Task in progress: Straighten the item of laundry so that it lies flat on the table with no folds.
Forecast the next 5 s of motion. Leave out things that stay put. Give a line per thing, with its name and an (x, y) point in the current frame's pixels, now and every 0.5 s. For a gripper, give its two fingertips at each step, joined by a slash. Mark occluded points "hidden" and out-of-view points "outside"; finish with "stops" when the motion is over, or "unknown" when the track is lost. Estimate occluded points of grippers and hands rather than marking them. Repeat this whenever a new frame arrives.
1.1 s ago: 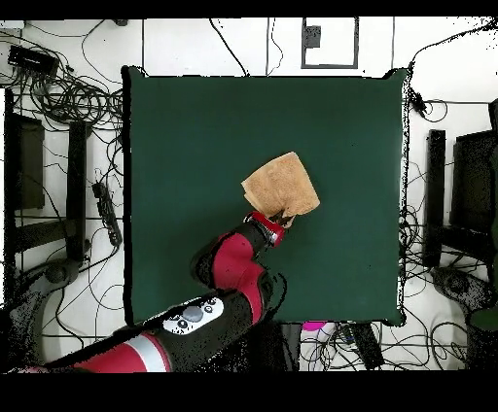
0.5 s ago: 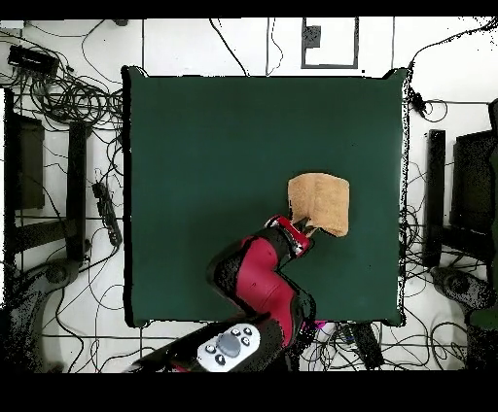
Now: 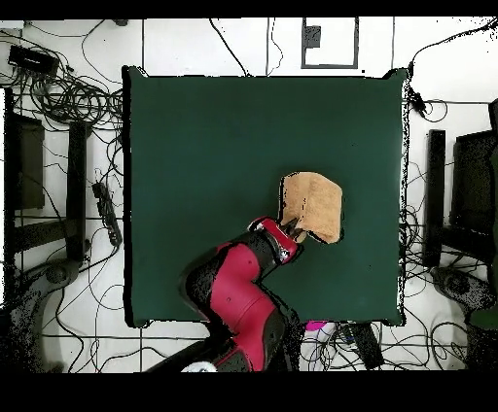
folded tan towel: (312, 206) (312, 212) (320, 207) (308, 194) (282, 187) (265, 190) (258, 200) stops
gripper: (303, 223)/(304, 223) (303, 228)/(304, 229) (319, 221)/(319, 221) (292, 204)/(292, 204) (264, 196)/(265, 197) (248, 204)/(249, 206) (239, 215)/(248, 226) (239, 221)/(248, 232) (233, 248)/(242, 260) (232, 248)/(241, 262) (244, 193)/(255, 206)

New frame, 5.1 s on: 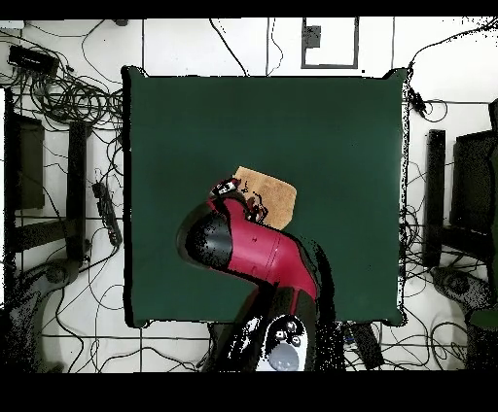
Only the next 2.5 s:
folded tan towel: (258, 203) (258, 203) (258, 203) (258, 203) (256, 206) (252, 219)
gripper: (245, 184)/(256, 197) (246, 151)/(258, 165) (263, 131)/(275, 143) (266, 148)/(276, 159) (256, 182)/(266, 194) (257, 193)/(266, 204)

